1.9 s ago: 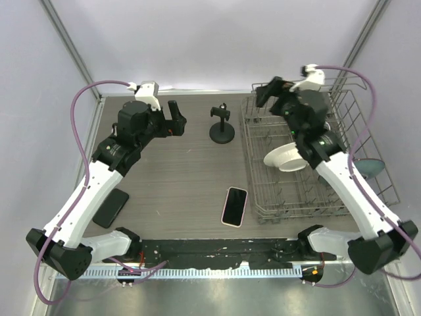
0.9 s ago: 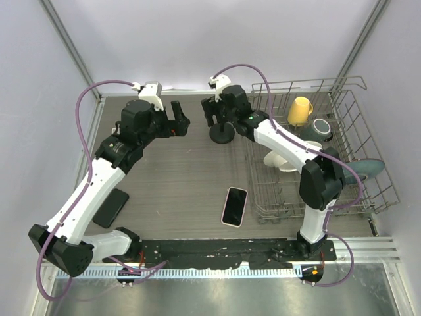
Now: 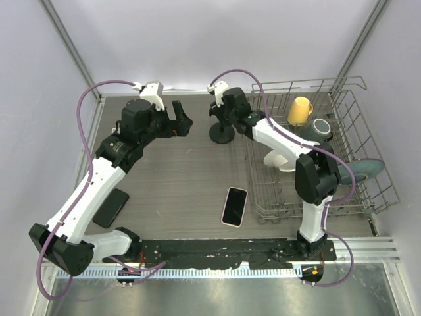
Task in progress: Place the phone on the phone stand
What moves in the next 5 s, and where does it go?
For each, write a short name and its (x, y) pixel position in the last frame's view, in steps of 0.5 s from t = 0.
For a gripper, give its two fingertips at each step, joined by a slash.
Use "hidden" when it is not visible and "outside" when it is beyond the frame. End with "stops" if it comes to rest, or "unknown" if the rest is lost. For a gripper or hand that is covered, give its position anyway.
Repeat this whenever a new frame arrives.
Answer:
pink-cased phone: (234, 207) (234, 207) (234, 207) (234, 207) (234, 207) (234, 207) (234, 207) (230, 207) (218, 209) stops
black phone stand with round base: (222, 125) (213, 132) (196, 154) stops
robot's left gripper: (168, 122)/(192, 121) (169, 122)/(192, 122) (167, 121)/(191, 120) (161, 118)/(185, 117) (149, 115)/(174, 113) (149, 116)/(175, 114) (151, 116)/(176, 114) stops
robot's right gripper: (220, 118)/(226, 113) (211, 129)/(215, 124) (197, 147)/(199, 142) (205, 140)/(222, 127) (209, 194)/(231, 188) (235, 202)/(235, 202) (249, 205)/(249, 205) (244, 203)/(244, 203) (216, 200)/(226, 196) (205, 214)/(225, 202) (206, 217)/(225, 205)

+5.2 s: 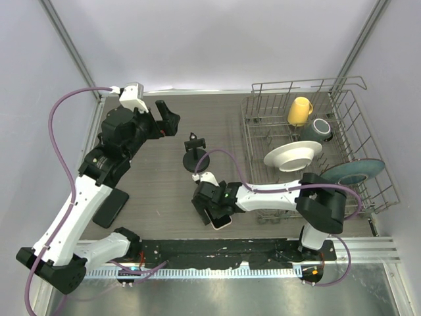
pink-cased phone: (215, 210) (214, 210) (219, 205) (225, 167) (229, 157) (226, 154) (226, 157) (226, 160) (225, 160) (224, 157) (227, 157)
robot's left gripper: (154, 117)/(179, 115) (154, 117)/(179, 115) (160, 118)/(185, 118) (183, 123)/(201, 125) (213, 139)/(225, 143) (220, 144)/(227, 146) (224, 147)/(226, 148) (225, 150)/(227, 151) (222, 152)/(224, 153) (220, 146)/(222, 147) (219, 140)/(227, 149)
robot's right gripper: (207, 218)/(226, 205) (206, 214)/(223, 206) (212, 208)/(229, 200) (216, 170)/(236, 165) (219, 161)/(239, 155) (215, 158)/(235, 152) (212, 160)/(236, 151) (224, 167)/(247, 160) (220, 176)/(233, 174) (219, 175)/(221, 171) (225, 175)/(226, 174)

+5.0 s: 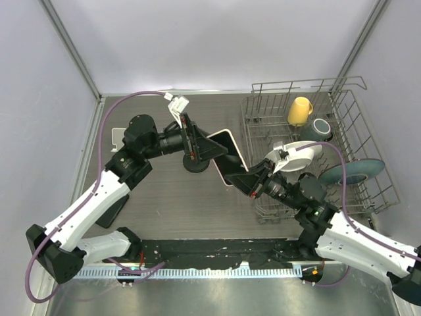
pink-cased phone: (228, 157) (221, 176) (222, 190) (221, 192) (219, 185) (218, 175) (221, 173) (219, 180) (215, 190) (212, 192) (209, 195)
robot's left gripper: (218, 139)/(227, 148) (198, 125)/(212, 141) (223, 171)/(224, 188) (223, 191)/(223, 201) (216, 176)/(220, 185) (215, 166)/(220, 174) (220, 167)/(225, 180) (220, 176)/(221, 191) (222, 189)/(222, 197) (218, 187)/(220, 196) (225, 189)/(223, 202)
robot's right gripper: (226, 175)/(227, 174) (228, 192)/(230, 190) (231, 207)/(231, 204) (233, 205)/(234, 203) (230, 191)/(232, 188) (217, 186)/(218, 185) (225, 186)/(226, 184) (226, 197)/(226, 194) (227, 204)/(227, 201) (224, 205)/(225, 202) (224, 208)/(224, 205)

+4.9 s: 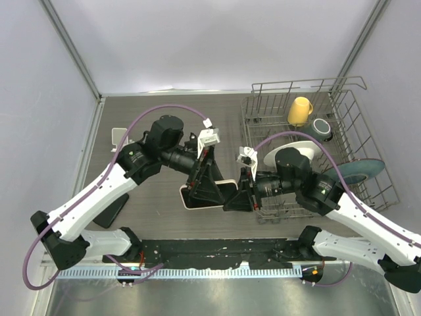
pink-cased phone: (209, 195) (212, 200) (207, 186) (200, 168) (204, 165) (207, 164) (206, 175) (205, 186) (206, 188) (203, 187) (163, 173)
robot's left gripper: (226, 187)/(224, 201) (224, 197)/(224, 199) (217, 179)/(217, 181) (206, 159)/(207, 160) (210, 155)/(211, 157) (211, 142)/(216, 150) (183, 145)/(199, 154) (200, 161)/(211, 169) (212, 173)/(214, 178) (210, 172)/(211, 174) (151, 151)/(155, 151)
robot's right gripper: (223, 207)/(224, 205) (228, 211)/(228, 209) (224, 196)/(229, 180) (212, 187)/(217, 177) (196, 181)/(197, 173) (194, 173)/(194, 171) (194, 190)/(195, 188) (201, 199)/(201, 197) (204, 203)/(204, 201) (200, 202)/(200, 194) (204, 164)/(219, 159)

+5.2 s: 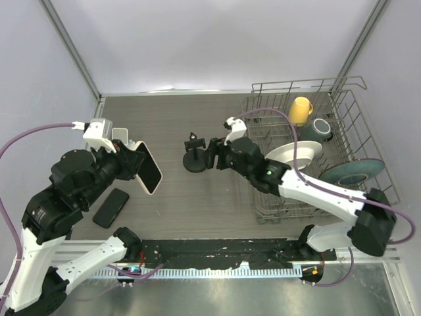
pink-cased phone: (147, 168) (151, 173) (167, 174) (203, 166) (216, 159) (215, 152) (211, 152) (206, 153) (201, 154) (198, 154) (198, 151)
black phone stand with round base: (195, 155) (195, 154) (195, 154) (192, 161) (193, 166) (193, 167) (193, 170) (192, 168) (192, 167) (193, 165) (194, 163)
robot's left gripper: (143, 152)/(146, 152) (149, 157)/(152, 158) (161, 159)/(164, 160) (209, 152)/(211, 154) (221, 148)/(222, 151) (219, 144)/(219, 147) (216, 144)/(216, 147) (213, 149)/(213, 152) (208, 151)/(209, 154) (195, 144)/(198, 146) (199, 144)/(202, 146)
robot's right gripper: (201, 155)/(216, 152) (204, 148)/(211, 144) (202, 141)/(203, 140) (203, 144)/(203, 143) (203, 148)/(204, 147) (204, 149)/(205, 148) (204, 152)/(205, 151) (204, 152)/(204, 151) (203, 151)/(204, 150) (207, 149)/(208, 149) (210, 151)/(212, 151)

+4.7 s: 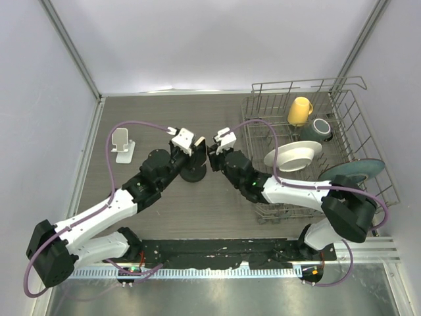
pink-cased phone: (198, 153) (197, 149) (186, 146) (192, 165) (197, 172) (202, 173) (205, 178) (206, 180) (206, 178) (205, 173) (208, 168)
black phone stand with round base: (194, 165) (194, 162) (182, 158) (185, 169) (192, 177) (194, 179) (204, 189) (205, 193) (207, 192) (211, 192) (213, 190)
robot's left gripper: (196, 143)/(199, 144) (194, 137)/(197, 139) (185, 137)/(188, 139) (194, 160)/(196, 163) (200, 168)/(201, 171) (206, 166)/(207, 169) (211, 170)/(212, 173) (212, 170)/(213, 173) (213, 166)/(213, 169) (189, 138)/(203, 156) (187, 170)/(200, 176)
robot's right gripper: (207, 150)/(209, 150) (208, 152)/(208, 152) (203, 143)/(212, 139) (201, 171)/(209, 153) (199, 179)/(202, 167) (200, 180)/(202, 171) (207, 179)/(210, 168) (204, 181)/(206, 171) (202, 179)/(203, 173) (202, 162)/(203, 160) (209, 155)/(210, 153)

